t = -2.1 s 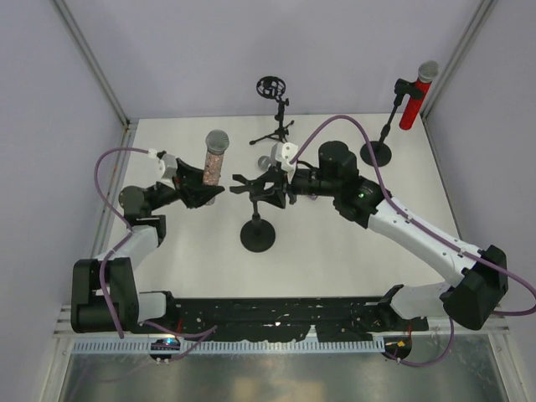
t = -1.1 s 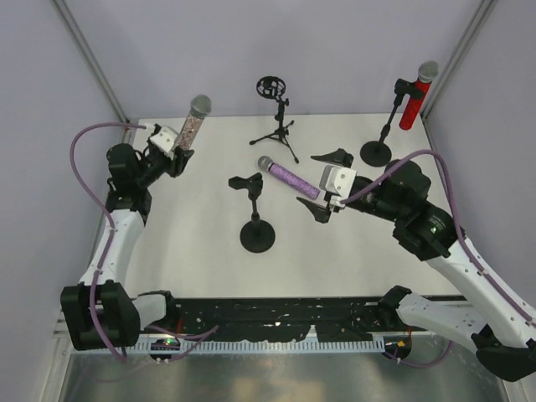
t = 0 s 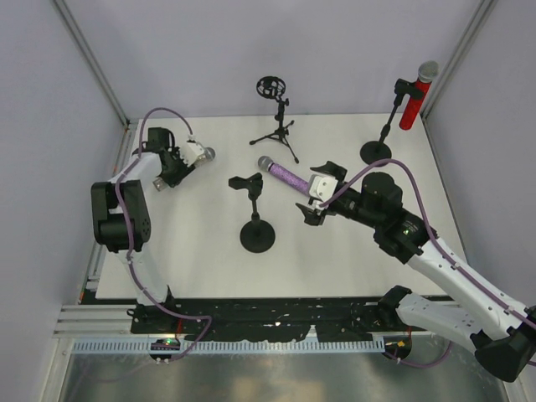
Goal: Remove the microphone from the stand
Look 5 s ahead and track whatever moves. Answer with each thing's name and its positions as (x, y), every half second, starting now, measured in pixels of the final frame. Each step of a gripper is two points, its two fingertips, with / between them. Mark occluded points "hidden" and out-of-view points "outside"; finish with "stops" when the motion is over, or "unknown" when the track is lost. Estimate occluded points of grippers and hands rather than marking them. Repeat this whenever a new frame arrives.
glittery rose-gold microphone: (184, 169) (189, 174) (194, 178) (199, 182) stops
black round-base microphone stand: (255, 214) (255, 214) (255, 214) (255, 214) (255, 214) (255, 214) (255, 214) (255, 214) (256, 211) (265, 186) (275, 161)
robot's left gripper: (173, 174)/(179, 182) (177, 180)/(184, 188) (186, 188)/(193, 197) (185, 188)/(195, 202) (183, 185)/(197, 203) (184, 178)/(198, 198) (187, 192)/(208, 209) (183, 172)/(208, 188) (181, 172)/(207, 186) (182, 171)/(208, 186) (200, 150)/(224, 174)
robot's right gripper: (297, 202)/(310, 169) (300, 199)/(314, 166) (301, 199)/(316, 166) (302, 199)/(317, 166) (302, 200)/(316, 166) (295, 207)/(307, 173) (267, 224)/(278, 193) (252, 216)/(267, 190) (247, 220)/(260, 198) (251, 213)/(256, 207) (266, 167)/(271, 161)

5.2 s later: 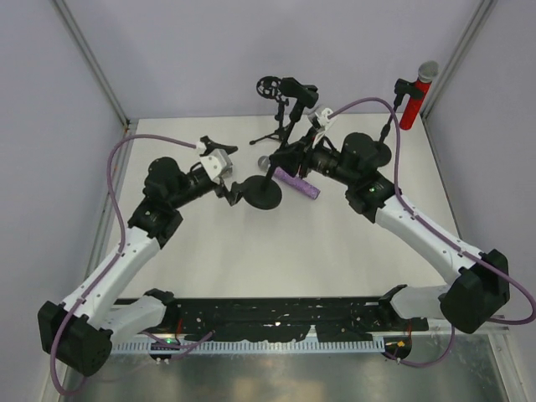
black round-base microphone stand: (280, 148) (277, 160) (273, 161) (265, 159) (264, 159) (265, 160) (265, 163) (267, 172) (263, 170) (262, 167) (262, 164)
robot's left gripper: (237, 149)/(257, 179) (267, 178)/(277, 206) (273, 195)/(274, 197) (261, 185)/(264, 187) (263, 188)/(266, 191) (264, 189)/(267, 192) (267, 192)/(270, 195) (277, 206)/(277, 210) (270, 202)/(271, 206) (266, 194)/(267, 198) (265, 194)/(267, 198)
robot's right gripper: (271, 157)/(276, 151) (269, 168)/(273, 163) (268, 171)/(272, 166) (268, 163)/(282, 153) (265, 161)/(279, 154) (261, 167)/(267, 164) (260, 170)/(264, 166) (266, 183)/(267, 176) (268, 187)/(271, 168) (258, 186)/(266, 166) (261, 177)/(272, 159)

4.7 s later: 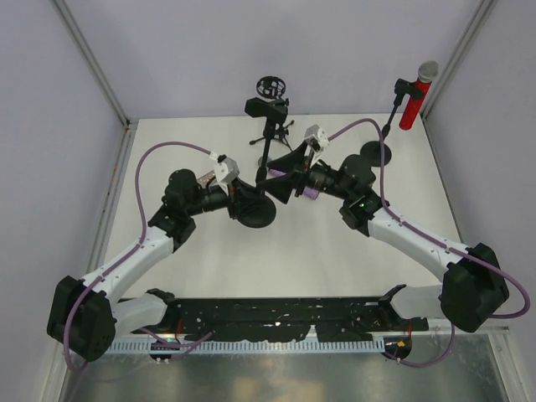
black round-base microphone stand: (262, 167) (261, 163) (261, 164) (257, 166) (253, 169) (242, 177) (247, 179) (270, 195) (270, 195) (272, 198) (274, 200)
robot's left gripper: (265, 194)/(267, 198) (264, 192)/(265, 196) (264, 192)/(265, 196) (264, 193)/(266, 197) (261, 193)/(263, 197) (254, 194)/(256, 198) (258, 198)/(259, 203) (269, 215)/(269, 220) (270, 217)/(270, 221) (272, 220)/(272, 224) (273, 223)/(273, 227)
robot's right gripper: (258, 183)/(267, 164) (265, 174)/(277, 156) (271, 177)/(279, 156) (259, 178)/(269, 160) (265, 177)/(276, 158) (276, 175)/(285, 151) (279, 184)/(282, 158) (287, 185)/(288, 156) (281, 181)/(284, 156) (283, 179)/(288, 153) (287, 174)/(289, 159)

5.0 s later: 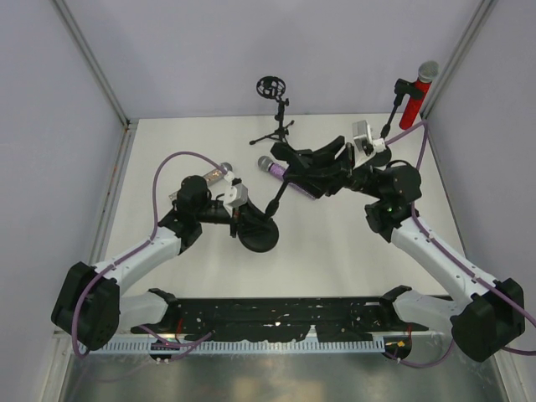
black round-base microphone stand: (274, 200) (270, 201) (257, 196) (230, 166) (195, 135) (173, 120) (176, 124) (179, 131) (182, 135) stops
robot's left gripper: (273, 223)/(273, 227) (273, 221)/(273, 226) (268, 211)/(268, 216) (239, 170)/(241, 174) (183, 136)/(188, 136) (172, 125)/(176, 125) (174, 126)/(178, 125) (172, 124)/(179, 124) (160, 121)/(183, 121) (154, 131)/(181, 132) (166, 129)/(193, 143)
robot's right gripper: (287, 174)/(288, 159) (279, 176)/(280, 168) (266, 193)/(267, 174) (285, 187)/(292, 157) (310, 198)/(320, 168) (317, 197)/(330, 169) (323, 191)/(338, 165) (324, 189)/(338, 163) (324, 189)/(338, 163) (327, 182)/(345, 159) (364, 147)/(396, 139)

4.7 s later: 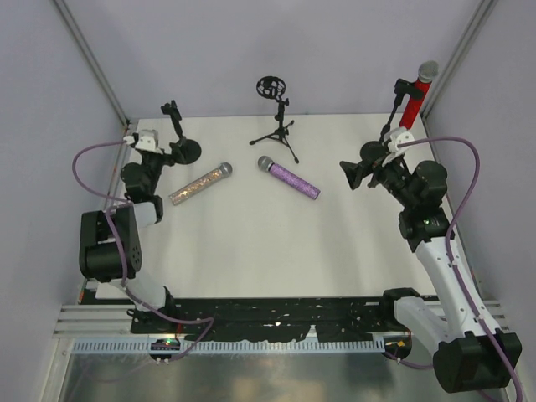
red microphone: (418, 95) (418, 95) (418, 95) (418, 95) (418, 95) (418, 95) (412, 98) (400, 103) (362, 132) (318, 154) (300, 156)
black round-base microphone stand: (388, 125) (388, 125) (388, 125) (388, 125) (388, 125) (388, 125) (382, 129) (372, 136) (341, 172) (303, 197) (284, 193)
robot's left gripper: (155, 131)/(183, 136) (183, 136)/(205, 154) (204, 173)/(222, 192) (209, 182)/(225, 202) (209, 183)/(225, 203) (213, 184)/(228, 202) (216, 182)/(230, 198) (227, 181)/(239, 196) (233, 177)/(243, 195) (233, 174)/(242, 197) (237, 174)/(245, 198)
robot's right gripper: (343, 162)/(370, 146) (398, 118)/(434, 117) (420, 81)/(455, 85) (415, 67)/(447, 72) (412, 69)/(441, 72) (416, 73)/(435, 74) (412, 76)/(432, 76) (394, 75)/(414, 73) (355, 108)/(375, 101) (296, 139)/(313, 129) (285, 143)/(304, 132)

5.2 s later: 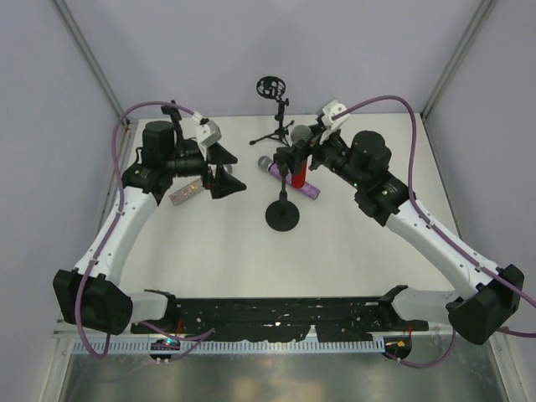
red microphone: (300, 157) (301, 162) (303, 166) (306, 169) stops
robot's left gripper: (238, 161)/(247, 186) (237, 143)/(250, 171) (252, 154)/(264, 183) (262, 162)/(274, 189) (266, 164)/(277, 191) (272, 149)/(281, 179) (276, 159)/(283, 186) (270, 154)/(278, 184) (267, 153)/(273, 185) (271, 156)/(274, 188) (281, 149)/(285, 176)
robot's right gripper: (278, 149)/(303, 129) (290, 157)/(313, 130) (292, 173)/(308, 140) (299, 171)/(316, 140) (303, 174)/(321, 146) (301, 179)/(316, 150) (303, 174)/(320, 147) (304, 172)/(320, 145) (304, 166)/(321, 140) (310, 167)/(329, 142) (307, 165)/(323, 138)

